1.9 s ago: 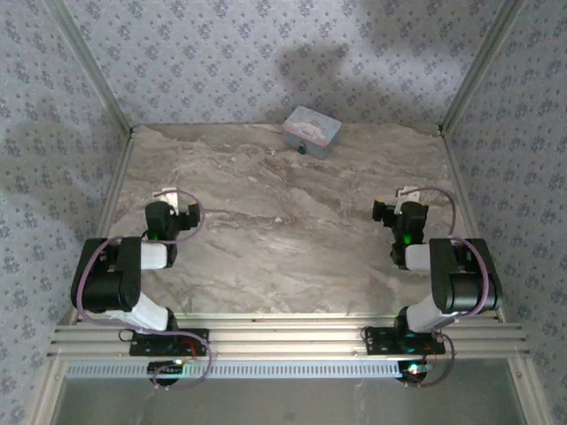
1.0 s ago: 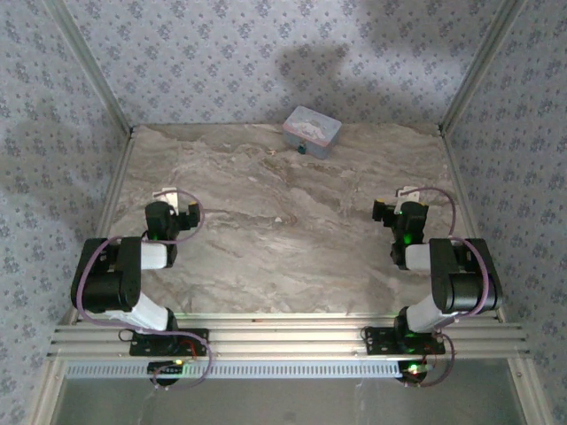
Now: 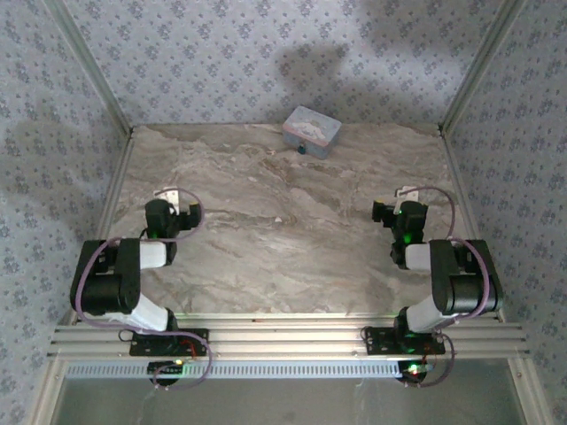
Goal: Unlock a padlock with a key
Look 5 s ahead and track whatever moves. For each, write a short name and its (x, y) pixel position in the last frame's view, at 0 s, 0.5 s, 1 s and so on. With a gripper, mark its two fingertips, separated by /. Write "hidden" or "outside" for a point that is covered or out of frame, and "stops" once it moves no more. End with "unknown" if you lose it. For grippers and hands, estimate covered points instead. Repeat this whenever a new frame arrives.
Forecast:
light blue tin box: (312, 132) (312, 132) (312, 132) (314, 136) (323, 154) (323, 174) (323, 193) (319, 197) (313, 190) (307, 185) (307, 185)
small blue padlock: (301, 149) (301, 149) (301, 149) (303, 152) (309, 169) (311, 190) (312, 211) (311, 216) (309, 211) (308, 206) (308, 206)
robot's left gripper: (165, 206)/(194, 204) (191, 173)/(212, 166) (240, 183)/(257, 177) (243, 181)/(260, 175) (243, 184)/(260, 179) (259, 170)/(276, 168) (306, 182)/(319, 183) (286, 188)/(295, 186) (272, 184)/(285, 182) (263, 143)/(274, 142) (263, 154)/(271, 154)
robot's right gripper: (381, 201)/(412, 204) (366, 142)/(394, 152) (326, 133)/(346, 145) (325, 139)/(342, 150) (335, 165)/(353, 173) (331, 201)/(353, 206) (335, 213)/(357, 219) (330, 189)/(347, 196) (326, 183)/(345, 191) (333, 170)/(354, 176) (330, 175)/(352, 179)

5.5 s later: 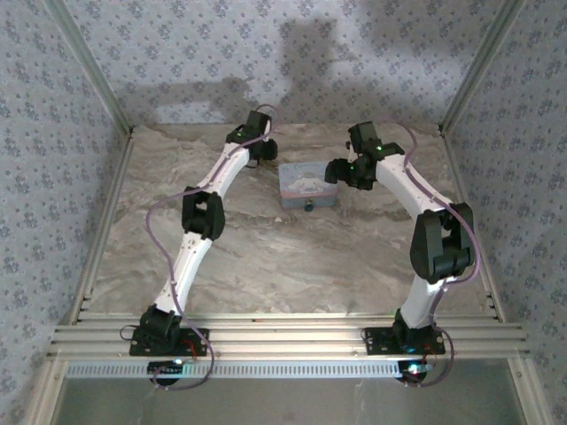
small silver keys: hidden hidden hidden hidden hidden hidden hidden (236, 202) (242, 198) (254, 193) (265, 187)
robot's left gripper: (267, 151)/(274, 151) (267, 147)/(277, 147) (272, 149)/(281, 148) (272, 152)/(274, 151) (255, 180)/(257, 180) (221, 181)/(233, 178) (228, 201)/(239, 198) (232, 196)/(242, 195) (238, 196)/(238, 196) (240, 195)/(241, 195) (261, 183)/(261, 183)
robot's right gripper: (331, 178)/(353, 182) (331, 179)/(354, 183) (332, 186)/(355, 190) (336, 186)/(359, 190) (338, 184)/(361, 189) (315, 192)/(338, 195) (309, 209)/(332, 212) (311, 215)/(334, 217) (315, 219)/(338, 222) (320, 217)/(341, 223) (315, 205)/(326, 207)

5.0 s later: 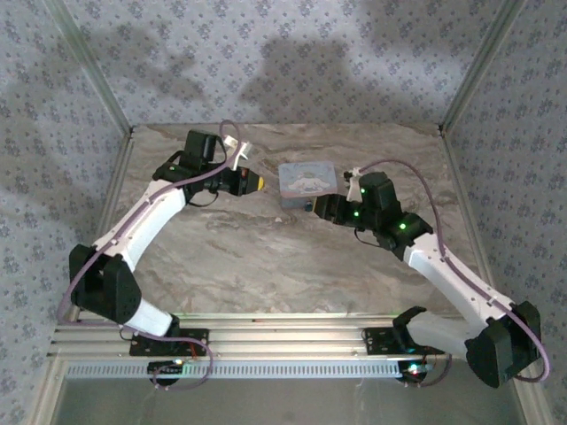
small silver keys: (265, 187) (274, 185) (283, 193) (283, 197) (293, 219) (288, 217) (269, 197) (265, 200) stops
robot's left gripper: (261, 183)/(261, 183) (270, 185)/(270, 185) (280, 190)/(280, 190) (280, 190)/(281, 193) (250, 196)/(263, 201) (251, 213)/(259, 211) (262, 202)/(265, 203) stops
robot's right gripper: (315, 204)/(326, 207) (302, 186)/(309, 188) (286, 185)/(291, 185) (285, 188)/(285, 188) (285, 192)/(285, 192) (270, 196)/(270, 196) (269, 187)/(269, 187) (265, 190)/(265, 190) stops

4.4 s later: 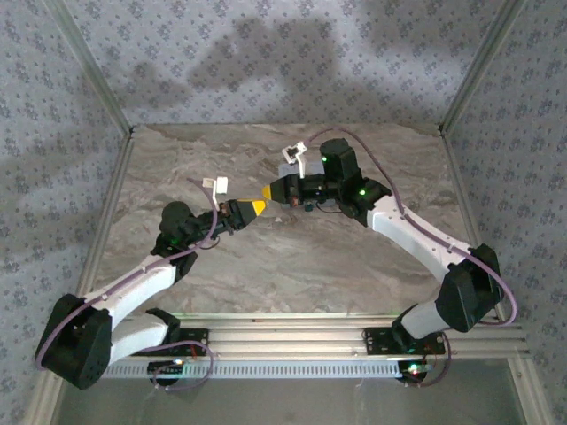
light blue tin box: (307, 185) (307, 185) (307, 185) (307, 185) (307, 185) (307, 185) (307, 184) (307, 184) (299, 197) (289, 213) (289, 213)
small silver keys: (267, 202) (267, 203) (266, 205) (264, 205) (258, 219) (256, 229) (255, 234) (254, 239) (255, 249) (257, 259) (257, 260)
robot's left gripper: (264, 202)/(264, 203) (263, 202)/(264, 203) (264, 202)/(264, 202) (261, 205)/(261, 205) (252, 218)/(253, 218) (254, 229)/(254, 229) (252, 229)/(252, 229) (252, 232)/(252, 232) (252, 246)/(252, 246) (255, 257)/(255, 257) (255, 256)/(255, 256)
robot's right gripper: (264, 192)/(264, 192) (263, 192)/(263, 192) (263, 194)/(263, 194) (260, 194)/(265, 193) (293, 195)/(306, 195) (305, 207)/(319, 207) (302, 207)/(314, 207) (305, 203)/(308, 203) (299, 221)/(303, 220) (294, 241)/(306, 237) (294, 239)/(306, 235)

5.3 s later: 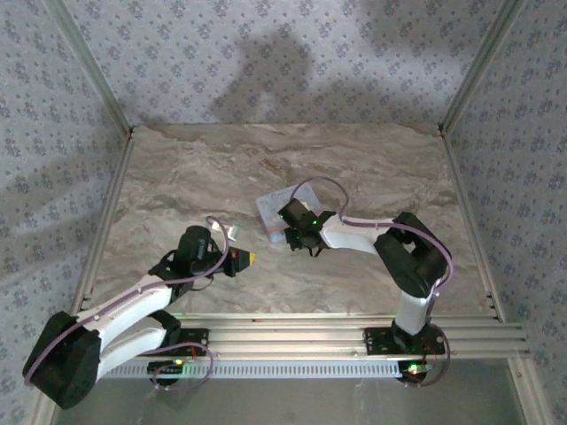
light blue tin box: (289, 212) (292, 213) (296, 214) (298, 215) (301, 213) (304, 213) stops
small silver keys: (256, 259) (263, 254) (270, 250) (276, 246) (282, 242) (286, 238) (289, 236) (291, 236) stops
robot's left gripper: (253, 255)/(253, 256) (254, 256)/(254, 256) (269, 247)/(269, 247) (274, 249)/(274, 249) (278, 246)/(278, 246) (283, 239)/(283, 239) (286, 240)/(286, 240) (289, 238)/(289, 238) (290, 237)/(290, 237) stops
robot's right gripper: (296, 238)/(300, 236) (296, 240)/(300, 239) (303, 246)/(308, 247) (289, 235)/(294, 237) (291, 232)/(295, 234) (296, 230)/(300, 233) stops

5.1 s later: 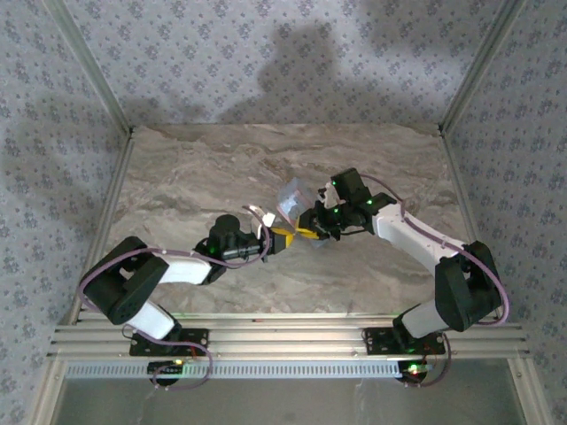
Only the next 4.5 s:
small silver keys: (295, 234) (294, 236) (295, 236) (297, 234) (298, 233) (297, 231) (295, 233) (294, 229) (295, 229) (278, 234)
robot's left gripper: (293, 235)/(293, 235) (292, 237)/(292, 237) (293, 237)/(293, 237) (294, 235)/(294, 235) (297, 234)/(297, 234) (294, 232)/(294, 232) (293, 235)/(293, 235) (293, 231)/(293, 231) (293, 222)/(293, 222) (279, 229)/(279, 229)

